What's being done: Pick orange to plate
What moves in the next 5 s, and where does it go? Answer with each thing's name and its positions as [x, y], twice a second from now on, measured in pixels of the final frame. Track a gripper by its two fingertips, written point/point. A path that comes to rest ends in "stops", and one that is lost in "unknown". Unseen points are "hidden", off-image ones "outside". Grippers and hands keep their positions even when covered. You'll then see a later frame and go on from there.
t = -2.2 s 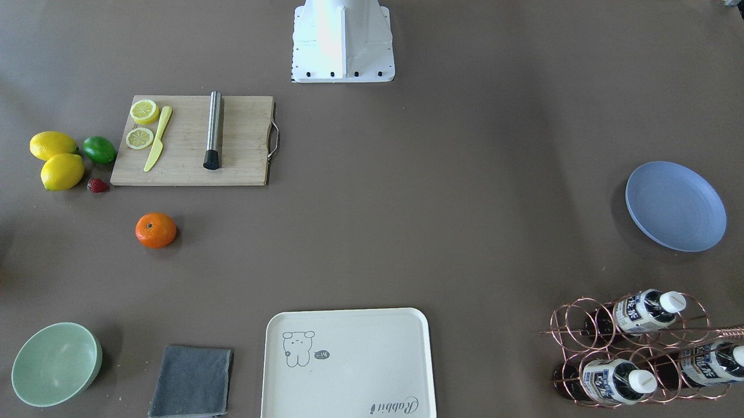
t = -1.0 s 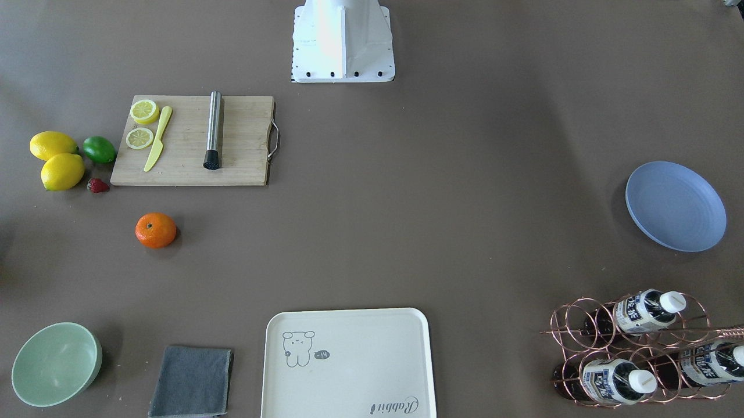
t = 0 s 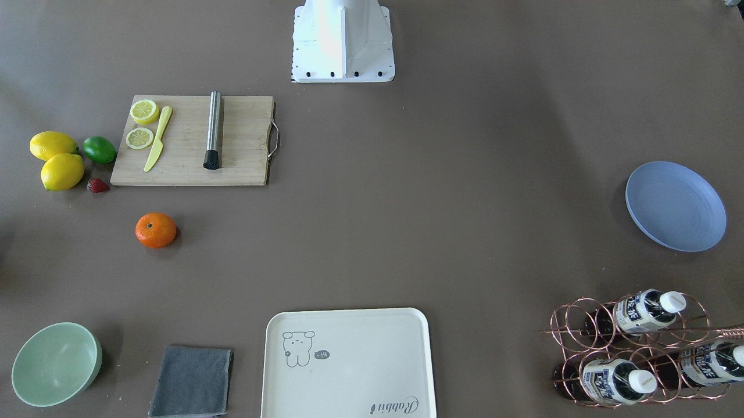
blue plate: [675, 206] [675, 206] [675, 206] [675, 206] [675, 206] [675, 206] [675, 206] [675, 206] [672, 206] [642, 207] [612, 209]
robot's left gripper: outside outside outside outside outside outside/[738, 193] outside/[714, 205] [741, 214]/[707, 207] [727, 217]/[697, 211] [704, 216]/[700, 215] [673, 214]/[671, 213]
robot's right gripper: outside outside outside outside [31, 163]/outside [59, 170]/[17, 185] [78, 176]/[36, 190] [97, 181]/[53, 195] [98, 181]/[55, 195] stops

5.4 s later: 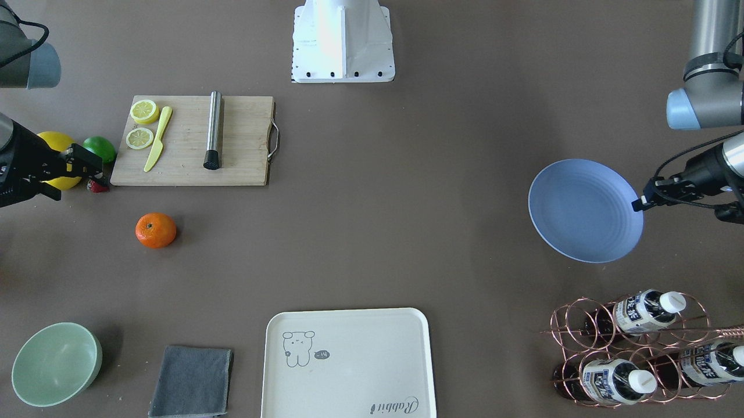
orange: [156, 230] [156, 230] [156, 230] [156, 230] [156, 230] [198, 219] [244, 207] [287, 194] [323, 178] [348, 166] [348, 167]
blue plate: [586, 210] [500, 197] [415, 183] [353, 173] stops
robot's left gripper: [574, 193]/[573, 193] [464, 183]/[463, 183] [411, 171]/[410, 171] [401, 168]/[399, 168] [401, 170]/[400, 169] [409, 170]/[394, 168] [444, 169]/[413, 165] [521, 179]/[488, 175] [548, 185]/[516, 182] stops
robot's right gripper: [117, 189]/[73, 202] [145, 211]/[101, 225] [166, 222]/[122, 235] [175, 225]/[132, 237] [175, 226]/[134, 238] [175, 228]/[141, 237] [222, 222]/[188, 230] [316, 188]/[284, 193] [363, 163]/[331, 166] stops

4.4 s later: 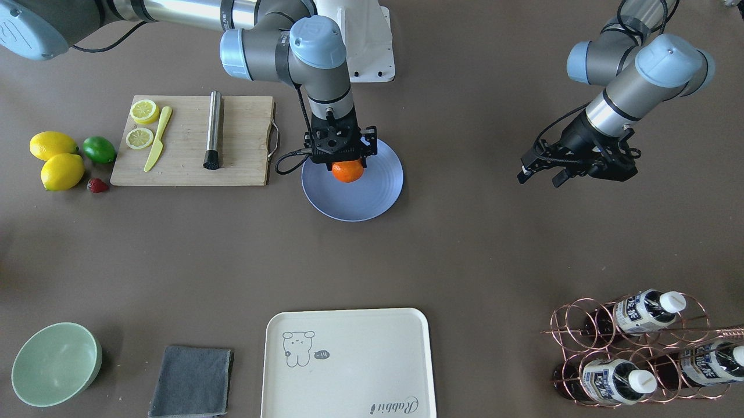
robot's left gripper: [552, 183]/[519, 179] [551, 182]/[519, 178] [551, 182]/[519, 178] [554, 182]/[521, 178] [605, 183]/[571, 177] [710, 175]/[672, 166] outside outside outside outside outside
robot's right gripper: [365, 166]/[333, 168] [364, 167]/[333, 169] [364, 166]/[334, 169] [369, 163]/[330, 167] [304, 177]/[260, 182] [111, 195]/[61, 208] outside outside stops

